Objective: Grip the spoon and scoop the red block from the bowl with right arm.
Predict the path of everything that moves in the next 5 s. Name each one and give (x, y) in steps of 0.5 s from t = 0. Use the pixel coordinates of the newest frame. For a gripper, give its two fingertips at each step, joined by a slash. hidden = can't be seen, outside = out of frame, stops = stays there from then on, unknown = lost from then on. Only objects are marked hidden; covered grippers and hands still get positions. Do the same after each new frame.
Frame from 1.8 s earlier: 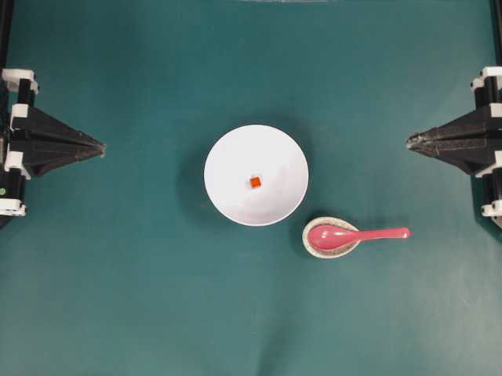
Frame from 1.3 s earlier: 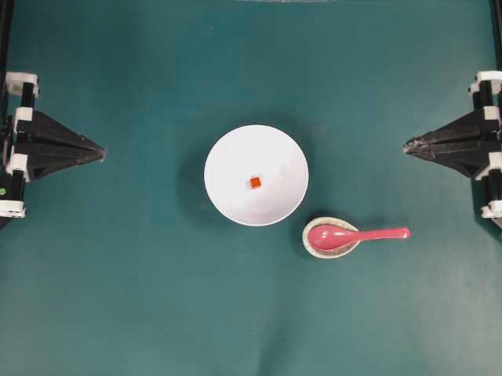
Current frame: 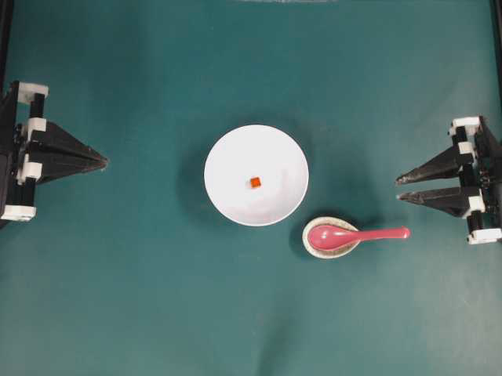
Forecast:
robot's right gripper: (409, 208)/(402, 170) (406, 222)/(399, 186) (390, 230)/(387, 193) (385, 244)/(382, 203) (387, 254)/(383, 212) (391, 251)/(387, 209) (394, 252)/(389, 211) (393, 250)/(389, 213) (393, 246)/(389, 216) (393, 246)/(389, 218) (396, 249)/(391, 220)

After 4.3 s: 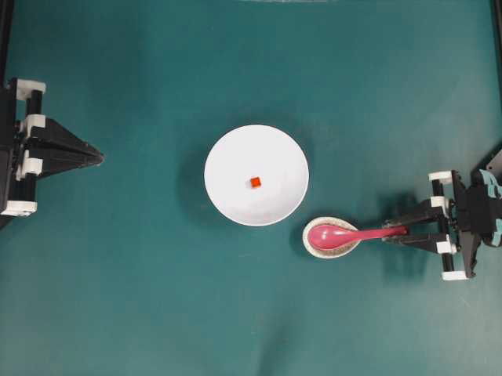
pink soup spoon: (354, 236) (354, 237) (354, 222) (354, 207) (350, 189) (345, 170) (330, 163) (307, 165) (297, 166) (293, 170) (281, 177)
robot's right gripper: (392, 245)/(389, 217) (393, 247)/(389, 218) (398, 252)/(392, 222) (397, 225)/(393, 193) (399, 188)/(396, 156) (389, 174)/(386, 141) (369, 167)/(365, 135) (340, 164)/(339, 134) (320, 162)/(320, 132) (316, 167)/(316, 139) (301, 173)/(301, 145)

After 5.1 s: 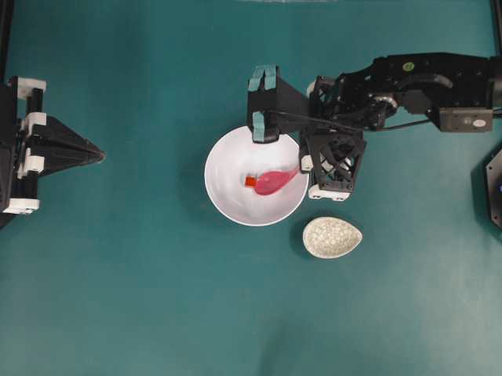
pink soup spoon: (278, 179) (264, 173) (252, 169) (249, 167) (249, 162) (258, 160) (270, 164) (276, 168) (281, 171) (284, 168) (283, 166)
small red block: (250, 182) (236, 172) (225, 166) (224, 166) (224, 162) (233, 160) (245, 163) (246, 167) (248, 169) (248, 166) (246, 164)
robot's right gripper: (300, 176)/(300, 148) (284, 171)/(285, 143) (276, 168)/(277, 140) (273, 167)/(275, 139) (275, 164)/(277, 135) (287, 163)/(289, 135) (303, 170)/(304, 140) (308, 181)/(309, 151) (315, 181)/(316, 150) (318, 177)/(319, 146) (324, 176)/(324, 144)

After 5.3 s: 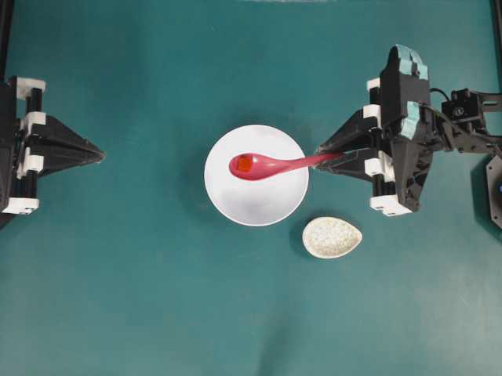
pink soup spoon: (281, 165) (280, 164) (280, 163) (280, 162) (280, 161) (280, 161) (280, 161) (280, 161) (280, 158) (279, 154) (279, 154)
small red block: (244, 163) (243, 162) (243, 161) (243, 160) (243, 159) (243, 159) (243, 159) (243, 159) (243, 156) (242, 151) (242, 151)
robot's right gripper: (320, 174)/(320, 142) (317, 172)/(318, 139) (318, 171)/(318, 138) (319, 170)/(320, 137) (319, 170)/(320, 137) (319, 170)/(320, 137) (319, 170)/(320, 137) (319, 170)/(319, 137) (319, 168)/(319, 135) (320, 163)/(321, 130) (320, 163)/(321, 130)

